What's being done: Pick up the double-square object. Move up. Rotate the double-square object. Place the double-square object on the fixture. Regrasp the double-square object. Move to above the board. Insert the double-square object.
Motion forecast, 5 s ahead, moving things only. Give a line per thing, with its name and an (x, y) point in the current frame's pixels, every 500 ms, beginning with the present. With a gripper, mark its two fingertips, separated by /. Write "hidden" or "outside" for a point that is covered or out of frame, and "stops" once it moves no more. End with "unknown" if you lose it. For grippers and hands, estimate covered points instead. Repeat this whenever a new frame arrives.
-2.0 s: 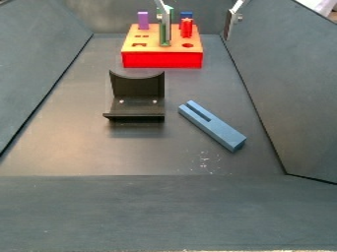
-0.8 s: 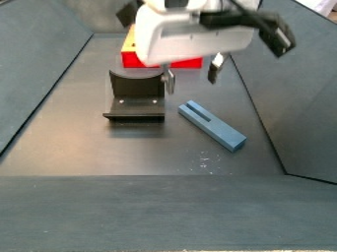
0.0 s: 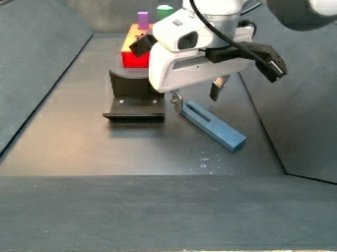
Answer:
light blue slotted double-square block: (212, 125) (212, 125) (213, 124) (214, 123) (215, 120) (220, 108) (230, 100) (223, 99) (215, 97) (208, 95) (202, 92)
gripper: (180, 110)/(211, 100) (182, 118)/(212, 107) (191, 117)/(204, 112) (193, 116)/(206, 111) (191, 114)/(204, 109) (193, 100)/(207, 95) (204, 90)/(219, 85) (204, 86)/(222, 84) (203, 84)/(223, 86) (204, 83)/(223, 87) (205, 81)/(221, 89)

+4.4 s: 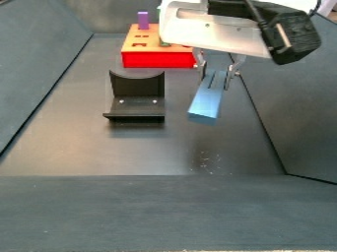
light blue slotted double-square block: (210, 96) (203, 92) (196, 89) (193, 85) (194, 82) (196, 78) (199, 75) (204, 74) (209, 73) (208, 85) (207, 99)
gripper: (203, 83)/(223, 87) (205, 82)/(222, 88) (207, 81)/(220, 89) (210, 80)/(216, 90) (213, 80)/(213, 90) (216, 81)/(210, 89) (219, 82)/(207, 88) (221, 83)/(204, 87) (222, 85)/(203, 85) (221, 94)/(203, 94) (217, 111)/(200, 111)

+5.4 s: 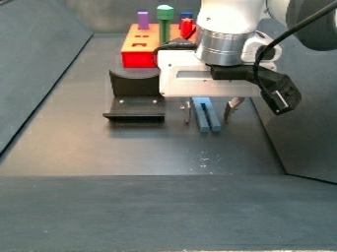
gripper: (222, 119)/(192, 119) (227, 108)/(189, 108) (232, 90)/(190, 90) (231, 83)/(194, 90) (226, 81)/(198, 95) (220, 79)/(204, 98) (213, 78)/(212, 100) (207, 77)/(220, 100) (200, 78)/(227, 99) (196, 81)/(232, 96) (192, 84)/(235, 93)

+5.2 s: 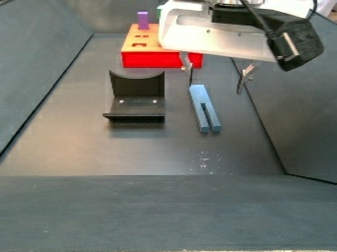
light blue slotted double-square block: (204, 107) (204, 107) (204, 107) (206, 102) (208, 96) (209, 89) (212, 71) (217, 49) (212, 26) (194, 12) (175, 5)
gripper: (192, 85)/(235, 91) (192, 88)/(234, 89) (191, 102)/(231, 103) (190, 115)/(227, 116) (199, 118)/(215, 118) (201, 102)/(219, 102) (203, 83)/(223, 84) (207, 61)/(228, 62) (206, 36)/(228, 37) (183, 16)/(206, 18) (164, 9)/(187, 11)

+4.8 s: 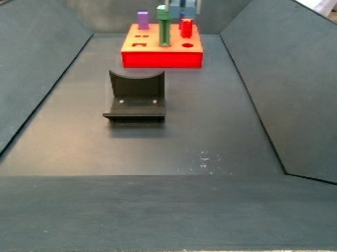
light blue slotted double-square block: (182, 5) (165, 4) (151, 18) (141, 22) (136, 39) (137, 61) hidden hidden (136, 80) stops
gripper: (171, 11)/(194, 13) (155, 8)/(177, 10) (138, 34)/(160, 35) (122, 33)/(144, 33) (125, 53)/(146, 53) (128, 85)/(146, 85) (127, 101)/(144, 101) (114, 95)/(152, 96) (108, 68)/(150, 70) (104, 38)/(148, 39) outside

